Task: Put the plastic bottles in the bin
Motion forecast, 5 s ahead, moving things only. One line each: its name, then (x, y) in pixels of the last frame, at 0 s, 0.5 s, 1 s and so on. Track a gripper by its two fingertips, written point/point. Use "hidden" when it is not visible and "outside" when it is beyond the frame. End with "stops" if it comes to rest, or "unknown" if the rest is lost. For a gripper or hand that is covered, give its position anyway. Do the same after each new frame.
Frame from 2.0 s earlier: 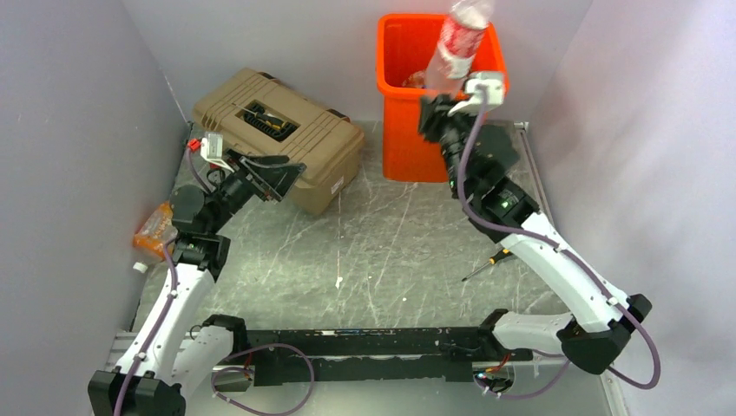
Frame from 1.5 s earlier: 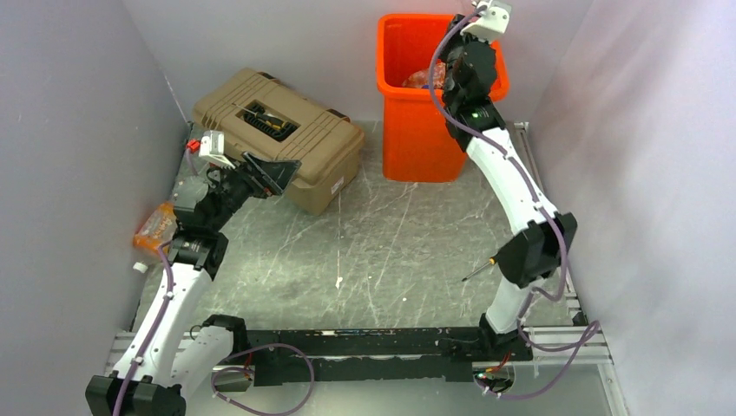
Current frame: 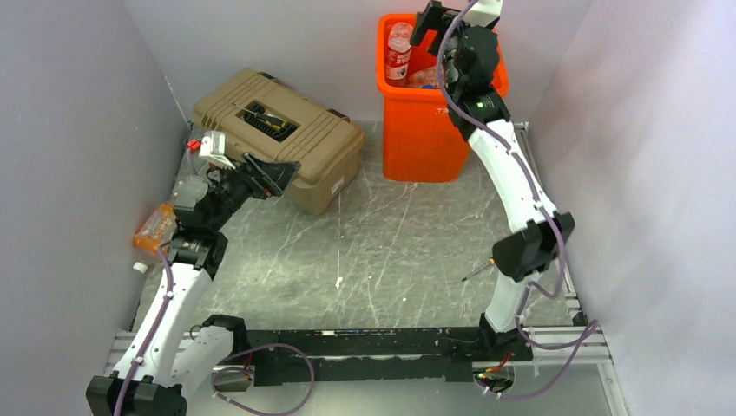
large bottle with orange label and white cap: (155, 233) (155, 233) (155, 233) (155, 233) (155, 233) (161, 232) (165, 231) (170, 227) (176, 225) stops
robot's left gripper: (276, 163)/(298, 162) (241, 169)/(269, 154) (217, 188)/(247, 168) (202, 223)/(218, 192) (174, 258)/(176, 222) (179, 265)/(177, 232) (170, 264)/(163, 233) (170, 256)/(164, 225) (166, 246)/(162, 213) (157, 230)/(164, 196) (180, 215)/(204, 190)
robot's right gripper: (417, 15)/(455, 22) (362, 112)/(400, 97) (367, 216)/(394, 202) (371, 233)/(397, 220) (366, 239)/(388, 226) (367, 241)/(388, 228) (368, 242)/(389, 228) (367, 243)/(388, 230) (364, 246)/(385, 234) (362, 250)/(382, 237) (361, 251)/(381, 238)

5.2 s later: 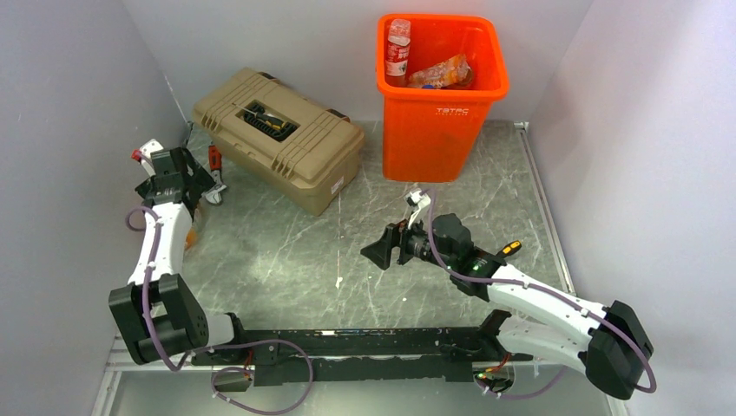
large bottle with orange label and white cap: (179, 224) (179, 224) (178, 223) (172, 219) (169, 216) (172, 216) (176, 218) (183, 214) (180, 167) (228, 156) (298, 162)
robot's left gripper: (173, 206)/(201, 184) (164, 225)/(194, 205) (161, 248)/(186, 224) (194, 240)/(220, 220) (173, 234)/(201, 211) (176, 259)/(200, 235) (185, 254)/(199, 239) (193, 240)/(202, 231) (187, 206)/(197, 198) (225, 162)/(236, 162) (287, 183)/(294, 191)
robot's right gripper: (361, 250)/(381, 238) (362, 249)/(381, 237) (362, 249)/(381, 236) (363, 248)/(381, 235) (362, 249)/(381, 236) (363, 249)/(382, 236) (363, 249)/(382, 236) (364, 248)/(383, 235) (365, 248)/(384, 235) (376, 238)/(397, 225) (380, 202)/(401, 191)

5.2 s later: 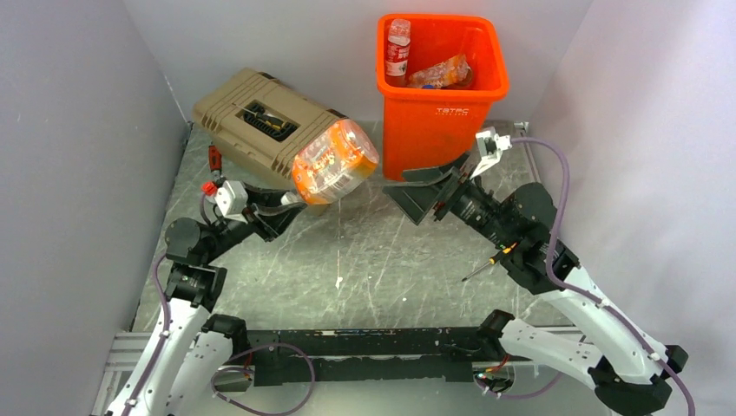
large bottle with orange label and white cap: (332, 164) (342, 176) (346, 174) (347, 137) (344, 118) (343, 128) (341, 129) (340, 129) (337, 128) (357, 137) (422, 144)
robot's left gripper: (298, 191)/(305, 201) (308, 200)/(314, 211) (309, 199)/(315, 210) (316, 171)/(323, 179) (311, 155)/(319, 164) (313, 164)/(321, 172) (312, 163)/(320, 172) (310, 164)/(318, 173) (308, 165)/(316, 173) (303, 162)/(326, 187) (296, 162)/(321, 187)
robot's right gripper: (382, 185)/(400, 172) (387, 158)/(406, 157) (387, 162)/(403, 162) (389, 181)/(404, 167) (368, 186)/(389, 171) (365, 185)/(383, 166) (341, 158)/(360, 147) (328, 133)/(347, 132) (329, 130)/(339, 131) (344, 141)/(358, 138) (415, 155)/(432, 149)

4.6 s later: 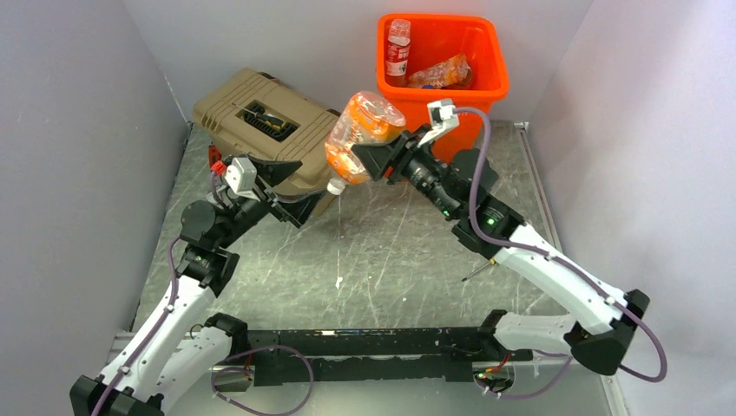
large bottle with orange label and white cap: (362, 139) (425, 142) (444, 127) (473, 56) (483, 32) hidden hidden (446, 60) (438, 56) (431, 53) (429, 52)
robot's right gripper: (355, 144)/(369, 140) (421, 154)/(439, 148) (433, 136)/(454, 133) (446, 57)/(471, 60) (475, 14)/(493, 23) (443, 32)/(460, 37) (436, 55)/(453, 57) (433, 54)/(456, 58) (427, 47)/(460, 53) (427, 34)/(463, 43) (445, 18)/(480, 29)

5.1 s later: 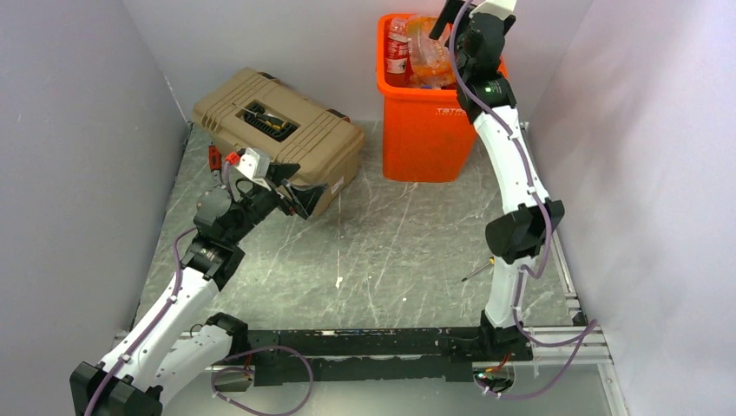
robot's left gripper: (300, 165)/(326, 183) (300, 165)/(327, 183) (300, 165)/(327, 184) (303, 168)/(329, 185) (300, 166)/(326, 185) (300, 166)/(327, 184) (301, 167)/(328, 185) (303, 169)/(329, 186) (302, 167)/(328, 185) (304, 167)/(329, 186) (285, 165)/(316, 176)
robot's right gripper: (442, 16)/(478, 28) (427, 25)/(457, 39) (424, 4)/(448, 15) (425, 19)/(441, 25) (425, 32)/(441, 38) (424, 26)/(443, 33) (428, 6)/(449, 16) (423, 12)/(436, 20) (424, 41)/(435, 46) (424, 12)/(441, 23) (374, 85)/(398, 78)

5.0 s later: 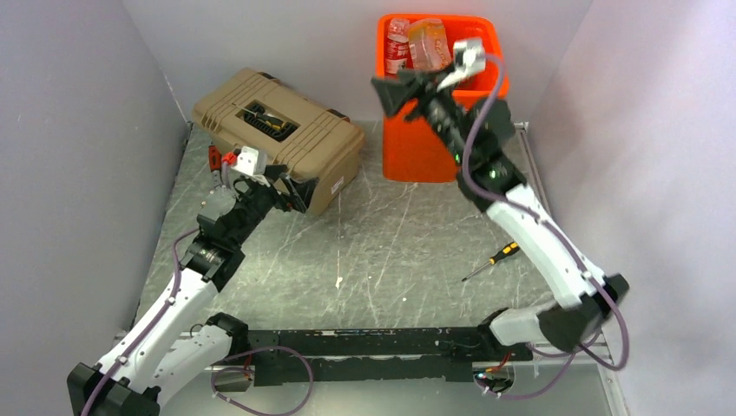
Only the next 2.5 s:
robot's left gripper: (286, 165)/(317, 176) (263, 164)/(298, 166) (257, 165)/(293, 159) (243, 175)/(277, 160) (244, 181)/(274, 157) (247, 171)/(283, 158)
robot's right gripper: (375, 77)/(399, 70) (376, 145)/(403, 137) (380, 182)/(412, 174) (385, 200)/(416, 196) (408, 200)/(439, 208) (451, 200)/(474, 220)

